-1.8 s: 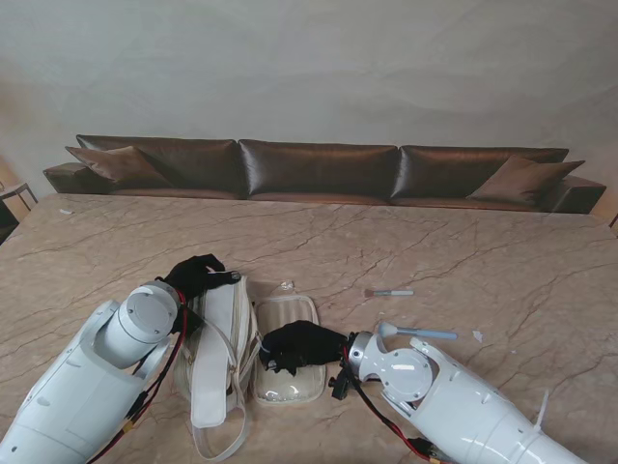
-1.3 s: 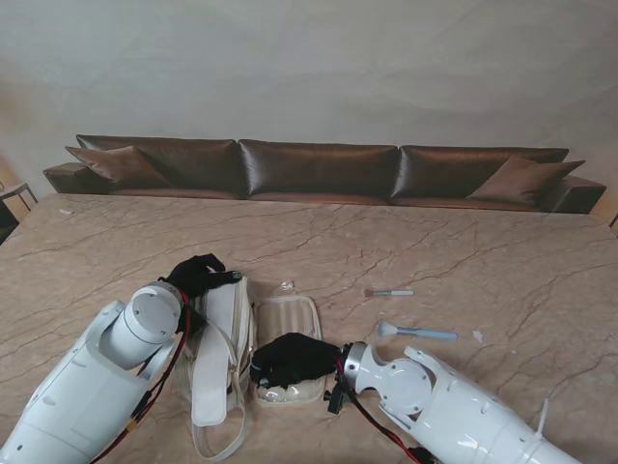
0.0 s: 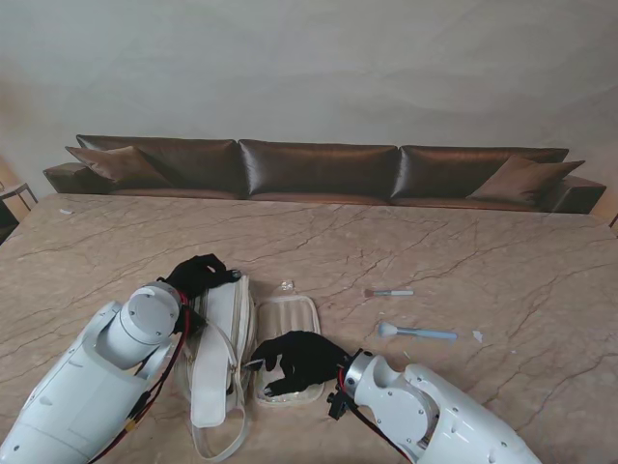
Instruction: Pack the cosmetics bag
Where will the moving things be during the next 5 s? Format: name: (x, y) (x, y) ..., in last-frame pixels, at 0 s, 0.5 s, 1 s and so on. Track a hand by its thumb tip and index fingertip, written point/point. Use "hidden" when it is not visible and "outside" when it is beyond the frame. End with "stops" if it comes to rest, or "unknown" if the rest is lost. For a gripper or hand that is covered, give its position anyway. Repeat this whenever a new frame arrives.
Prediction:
cream cosmetics bag: (242, 345) (245, 342) (253, 335) (253, 335) (260, 337) (265, 338) stops
left hand: (239, 275)/(225, 270) (238, 274)/(225, 269) (241, 270)/(228, 265) (243, 270)/(230, 265) (254, 272)/(240, 265) (264, 270)/(256, 265) (250, 261)/(238, 254) (233, 287)/(213, 285) (234, 304)/(208, 304) (235, 313)/(215, 299) (230, 307)/(213, 294)
right hand: (267, 392)/(245, 366) (273, 388)/(255, 348) (276, 377)/(265, 330) (283, 375)/(275, 315) (297, 360)/(295, 302) (307, 350)/(306, 295) (307, 349)/(306, 295) (315, 343)/(314, 290) (323, 336)/(320, 288) (331, 331)/(330, 287) (342, 321)/(340, 287)

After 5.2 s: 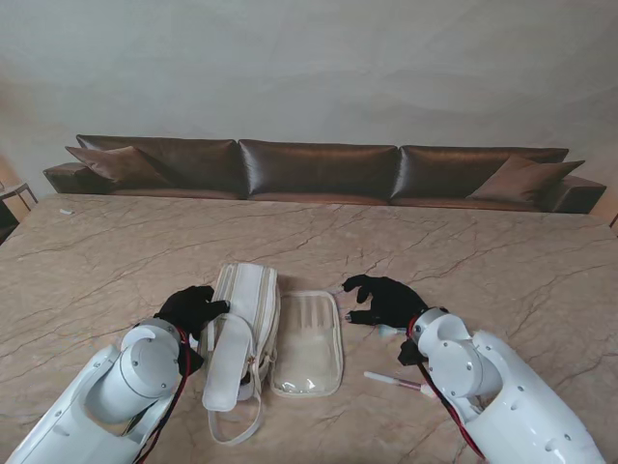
cream cosmetics bag: (265, 335) (257, 326) (254, 321) (253, 319) (255, 319) (262, 319) (270, 318) stops
left hand: (228, 305)/(212, 293) (219, 296)/(203, 286) (217, 291)/(201, 280) (219, 287)/(204, 275) (227, 285)/(213, 270) (239, 279)/(228, 263) (252, 275)/(242, 259) (259, 272)/(251, 257) (257, 271)/(249, 257) (254, 271)/(245, 257) (252, 272)/(243, 257)
right hand: (347, 317)/(344, 287) (368, 309)/(364, 290) (382, 304)/(376, 289) (394, 302)/(383, 284) (396, 306)/(385, 289) (398, 306)/(388, 288) (399, 303)/(389, 283) (395, 299)/(385, 278) (396, 296)/(389, 287) (395, 296)/(388, 289) (393, 298)/(383, 291)

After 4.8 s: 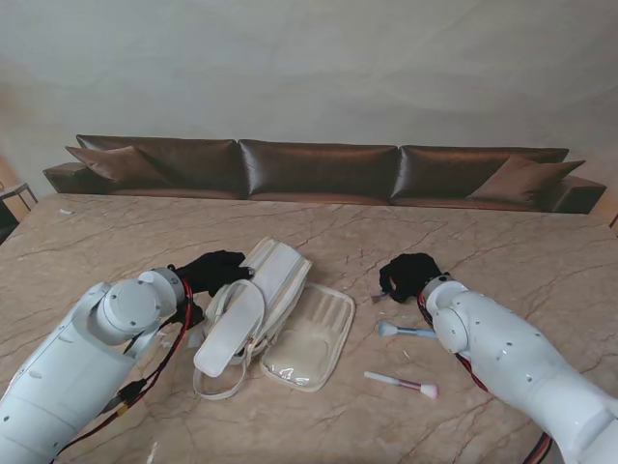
small white brush with brown bristles: (392, 292) (387, 297) (359, 296) (324, 311) (308, 320) (306, 325) (308, 328) (310, 322) (312, 314) stops
right hand: (395, 297)/(385, 290) (388, 301)/(379, 294) (361, 299)/(352, 294) (324, 314)/(314, 311) (304, 325)/(294, 322) (302, 330)/(293, 328) (305, 331)/(297, 329) (311, 322)/(302, 320) (318, 310)/(309, 307) (332, 302)/(320, 288) (352, 308)/(343, 283)

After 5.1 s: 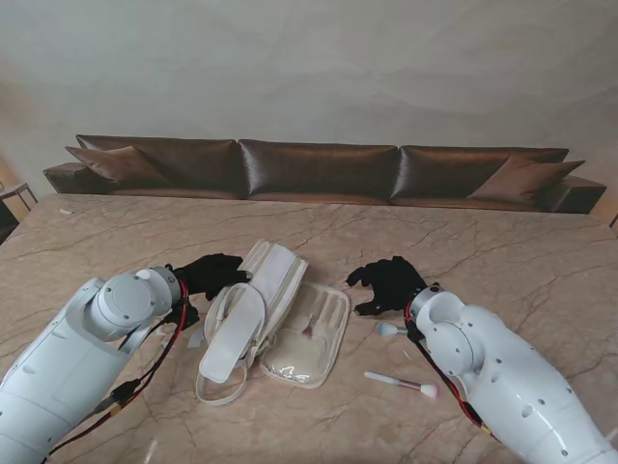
blue makeup brush: (417, 332) (417, 332) (417, 332) (417, 332) (417, 332) (417, 332) (412, 326) (408, 322) (407, 321) (394, 323) (349, 313)
right hand: (356, 310)/(349, 283) (387, 332)/(383, 308) (414, 338)/(400, 312) (423, 340)/(407, 316) (422, 339)/(409, 322) (421, 337)/(408, 326) (416, 330)/(406, 322) (412, 326)/(406, 317) (410, 324)/(404, 316) (397, 325)/(390, 318) (351, 317)/(343, 311)

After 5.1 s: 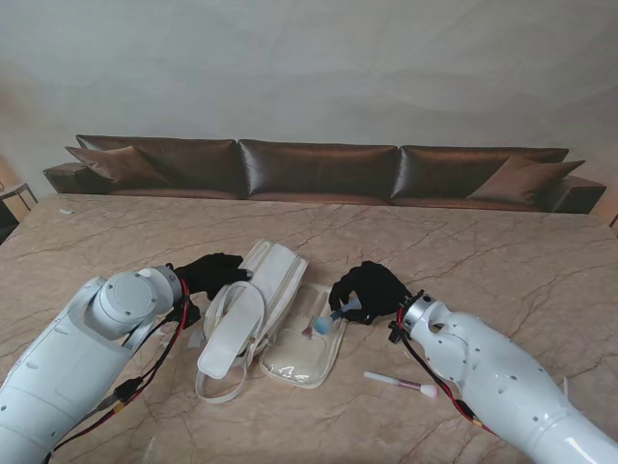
blue makeup brush: (341, 311) (315, 316) (313, 326) (315, 333) (320, 333) (323, 327) (325, 320) (324, 320) stops
right hand: (343, 315)/(335, 309) (309, 324)/(302, 316) (308, 337)/(300, 331) (313, 340)/(305, 334) (323, 335)/(311, 333) (325, 330)/(314, 328) (329, 323)/(317, 318) (334, 318)/(320, 304) (346, 318)/(331, 300) (367, 352)/(357, 338) (376, 376)/(369, 360)

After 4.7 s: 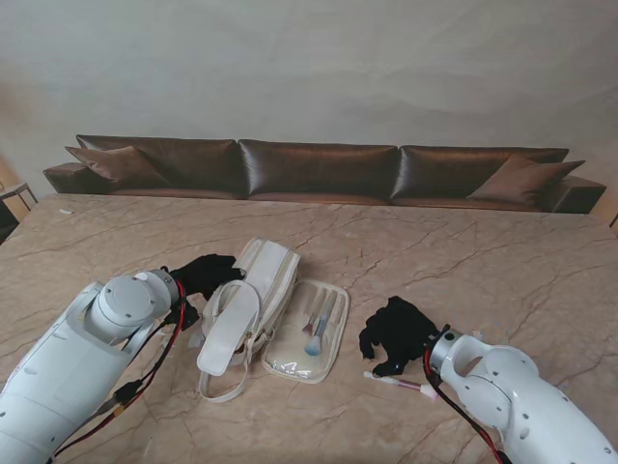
pink and white makeup brush: (401, 384) (400, 383) (400, 375) (398, 359) (398, 361) (398, 362) (397, 364) (394, 367) (391, 369) stops
right hand: (375, 372)/(368, 356) (377, 379)/(371, 364) (379, 376)/(374, 363) (378, 354)/(382, 344) (388, 351)/(381, 343) (402, 356)/(378, 350) (408, 365)/(380, 364) (402, 369)/(384, 366) (397, 368)/(385, 361) (396, 363)/(383, 359) (394, 361)/(382, 360)

